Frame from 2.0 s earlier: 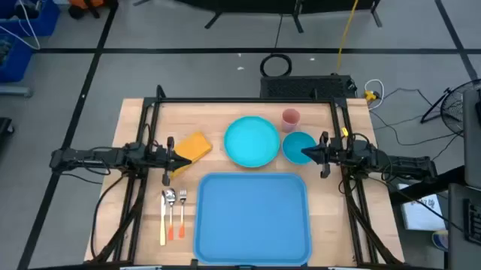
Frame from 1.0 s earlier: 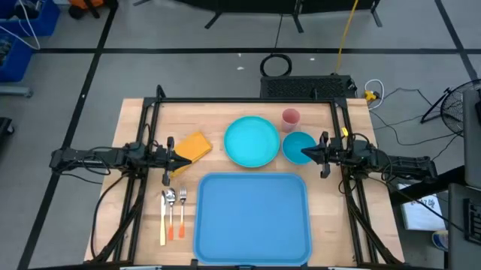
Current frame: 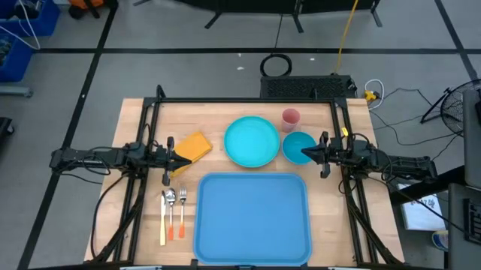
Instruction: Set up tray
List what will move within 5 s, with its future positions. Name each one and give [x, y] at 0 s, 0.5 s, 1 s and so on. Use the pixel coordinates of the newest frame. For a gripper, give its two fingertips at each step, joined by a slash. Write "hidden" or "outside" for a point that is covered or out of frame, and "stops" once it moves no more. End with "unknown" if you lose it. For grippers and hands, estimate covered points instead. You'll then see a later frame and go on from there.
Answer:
robot's left gripper: [192, 162]/[192, 163] [192, 162]/[192, 163] [192, 161]/[192, 162] [188, 153]/[187, 154] [205, 124]/[206, 125] [244, 108]/[245, 110] [240, 105]/[247, 118] [237, 107]/[243, 120] [234, 116]/[240, 128] [234, 118]/[237, 124] [239, 123]/[239, 123]

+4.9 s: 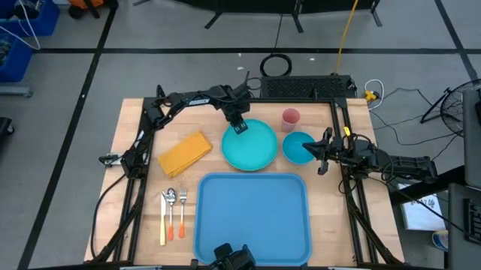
teal plate: [250, 145] [246, 136] [247, 167] [259, 204] [264, 208] [270, 213] [275, 216] stops
robot's left gripper: [239, 124]/[239, 124] [236, 110]/[236, 111] [242, 140]/[242, 140] [257, 172]/[257, 172] [270, 185]/[270, 185] [271, 185]/[271, 186] [273, 185]/[273, 186] [277, 186]/[277, 186] [273, 186]/[273, 187] [274, 184]/[274, 189] [255, 166]/[253, 171]

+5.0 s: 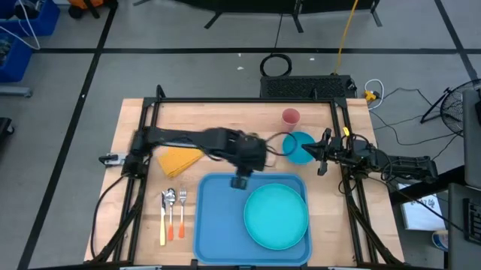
blue bowl: [299, 148] [299, 148] [299, 148] [299, 148] [299, 148] [299, 148] [299, 148] [301, 148] [303, 148] [299, 159] [287, 189]
robot's left gripper: [255, 166]/[253, 171] [217, 156]/[217, 156] [203, 153]/[203, 153] stops
robot's right gripper: [301, 147]/[301, 147] [301, 149]/[301, 149] [301, 149]/[301, 149] [305, 137]/[305, 137] [307, 122]/[307, 122] [309, 132]/[315, 125] [307, 138]/[315, 129] [307, 146]/[312, 139] [308, 143]/[308, 142] [303, 139]/[303, 139] [283, 174]/[283, 174]

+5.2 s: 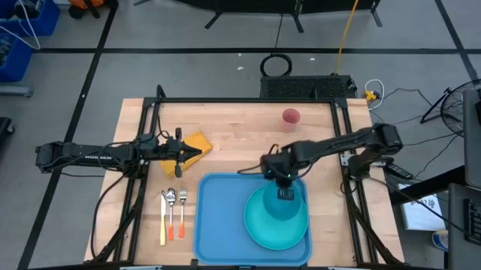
blue bowl: [283, 200] [281, 212] [281, 217] [279, 215] stops
robot's right gripper: [279, 185]/[279, 185] [277, 198]/[277, 198] [276, 203]/[276, 203] [278, 203]/[278, 203] [276, 199]/[276, 197] [275, 202]/[276, 198] [277, 176]/[277, 170] [290, 157]/[290, 156] [290, 158]/[290, 158] [292, 140]/[292, 140] [296, 124]/[296, 124]

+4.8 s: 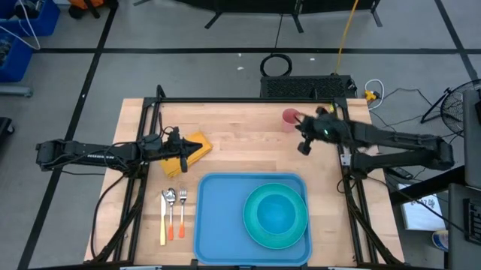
pink cup: [290, 120] [290, 120] [290, 120] [290, 120] [284, 121] [268, 124] hidden hidden hidden hidden hidden
robot's right gripper: [296, 126]/[296, 126] [291, 128]/[291, 122] [291, 123]/[293, 111] [289, 128]/[290, 119] [286, 122]/[286, 122] [258, 141]/[258, 141] [242, 182]/[242, 182] [239, 196]/[239, 196] [240, 198]/[240, 198] [241, 200]/[241, 200] [240, 202]/[239, 200]

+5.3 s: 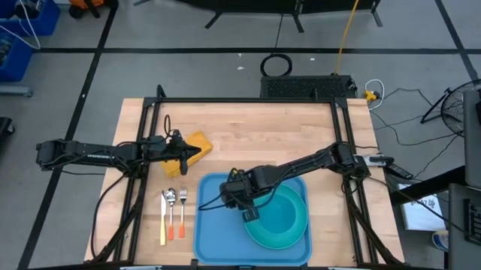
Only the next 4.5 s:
robot's left gripper: [202, 149]/[202, 150] [202, 150]/[202, 151] [202, 150]/[202, 151] [203, 148]/[203, 149] [201, 143]/[202, 144] [197, 123]/[197, 124] [195, 119]/[201, 126] [194, 120]/[199, 132] [196, 126]/[199, 138] [196, 130]/[198, 137]
robot's right gripper: [239, 203]/[237, 198] [263, 166]/[263, 159] [295, 156]/[295, 156] [297, 157]/[297, 157] [294, 152]/[294, 152] stops

